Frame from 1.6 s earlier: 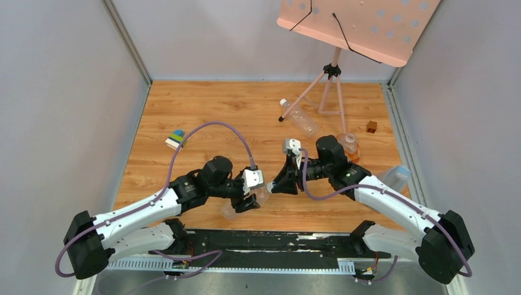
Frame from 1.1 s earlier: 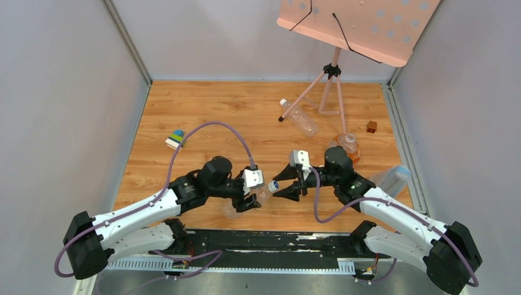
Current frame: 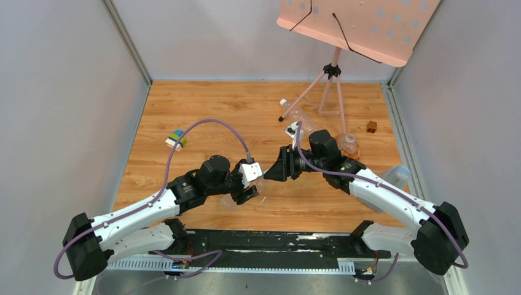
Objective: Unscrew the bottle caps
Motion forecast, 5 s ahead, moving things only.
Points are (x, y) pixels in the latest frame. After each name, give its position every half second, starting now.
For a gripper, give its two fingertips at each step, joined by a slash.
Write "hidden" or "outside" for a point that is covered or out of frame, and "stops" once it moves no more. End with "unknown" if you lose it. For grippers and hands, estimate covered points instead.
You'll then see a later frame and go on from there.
white and blue bottle cap: (267, 176) (268, 175) (270, 173) (274, 173) (278, 176) (279, 180) (277, 177) (276, 176) (276, 175) (276, 176) (278, 179)
robot's left gripper: (253, 178)/(259, 194) (253, 178)/(259, 194) (257, 175)/(263, 190) (254, 177)/(261, 192) (260, 185)/(263, 194) stops
robot's right gripper: (264, 176)/(270, 173) (266, 173)/(269, 172) (270, 169)/(273, 167) (272, 170)/(275, 169) (279, 181)/(280, 175) (281, 182)/(286, 164) (276, 169)/(283, 164) (274, 168)/(283, 163) (273, 168)/(282, 165) (273, 172)/(277, 171) (274, 175)/(277, 172)

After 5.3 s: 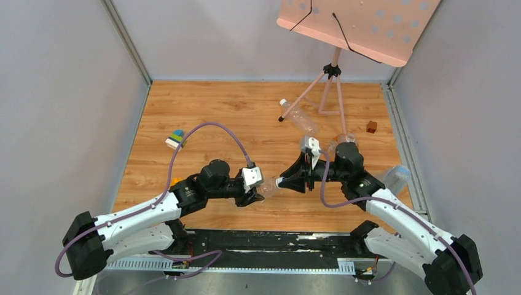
robot's right gripper: (278, 184)/(279, 177) (279, 171)/(288, 159) (275, 177)/(280, 175) (278, 183)/(279, 178) (280, 190)/(281, 173) (275, 174)/(279, 171) (275, 175)/(277, 173) (279, 186)/(279, 180) (277, 183)/(282, 170) (273, 173)/(276, 171) (278, 187)/(279, 179)

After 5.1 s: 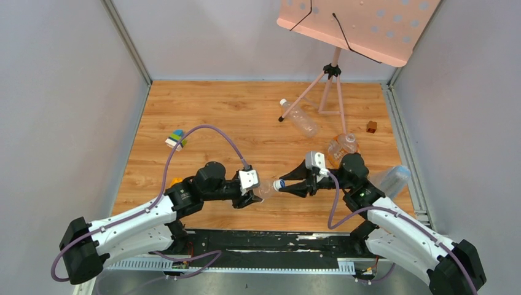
white and blue bottle cap: (279, 185) (276, 178) (274, 176) (274, 175) (276, 183) (277, 186) (275, 183) (274, 181) stops
robot's right gripper: (278, 188)/(278, 180) (277, 191)/(278, 172) (273, 170)/(280, 164) (273, 173)/(278, 170) (275, 181)/(277, 177) (278, 196)/(276, 181) (273, 181)/(278, 172) (271, 176)/(273, 174) (274, 182)/(274, 176) (273, 181)/(279, 169) (272, 176)/(275, 173)

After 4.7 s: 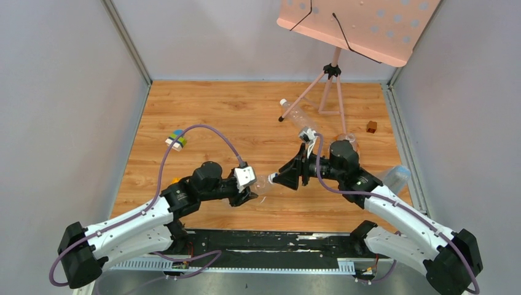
robot's right gripper: (273, 179)/(278, 170) (273, 179)/(275, 174) (276, 186)/(275, 177) (277, 187)/(276, 171) (277, 182)/(281, 163) (271, 169)/(279, 165) (271, 175)/(274, 173) (273, 188)/(273, 180) (274, 191)/(271, 178) (275, 191)/(274, 172) (272, 174)/(279, 163)

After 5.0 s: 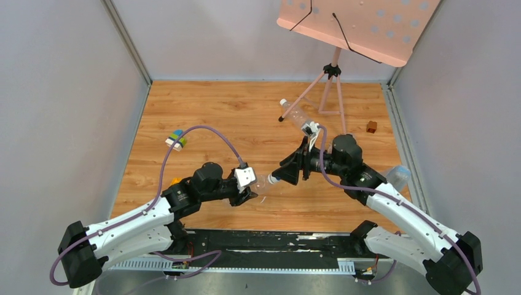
clear plastic bottle: (247, 191) (247, 191) (246, 188) (244, 181) (235, 174) (205, 169) (196, 168) (196, 168) (198, 168) (206, 167) (215, 165)
white and blue bottle cap: (274, 178) (273, 178) (271, 175) (268, 167) (263, 151) (241, 146) (222, 148) (217, 149) stops
robot's left gripper: (254, 184)/(257, 194) (253, 183)/(257, 194) (253, 182)/(257, 193) (250, 176)/(255, 186) (237, 171)/(244, 180) (201, 158)/(211, 162) (196, 160)/(206, 163) (195, 160)/(206, 163) (196, 160)/(206, 163) (216, 158)/(226, 164) (227, 153)/(237, 159)
robot's right gripper: (272, 173)/(279, 164) (271, 174)/(277, 171) (271, 176)/(275, 173) (270, 167)/(274, 164) (263, 152)/(266, 148) (241, 140)/(245, 138) (217, 150)/(222, 148) (214, 148)/(223, 144) (219, 145)/(230, 142) (251, 123)/(261, 122) (248, 135)/(256, 129)

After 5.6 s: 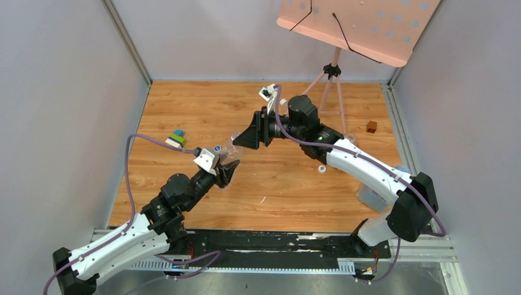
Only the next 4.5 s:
clear plastic bottle: (226, 161) (224, 146) (222, 131) (220, 122) (219, 123) stops
robot's left gripper: (230, 154)/(239, 160) (219, 151)/(241, 163) (197, 161)/(221, 164) (191, 165)/(216, 166) (189, 164)/(214, 164) (190, 164)/(214, 164) (190, 164)/(214, 164) (189, 164)/(214, 164) (192, 162)/(217, 163) (213, 160)/(236, 170)
robot's right gripper: (234, 140)/(240, 136) (230, 138)/(233, 136) (218, 115)/(224, 111) (214, 110)/(220, 106) (213, 110)/(219, 107) (211, 112)/(217, 108) (209, 115)/(216, 109) (207, 115)/(216, 108) (211, 127)/(224, 116) (256, 114)/(271, 108)

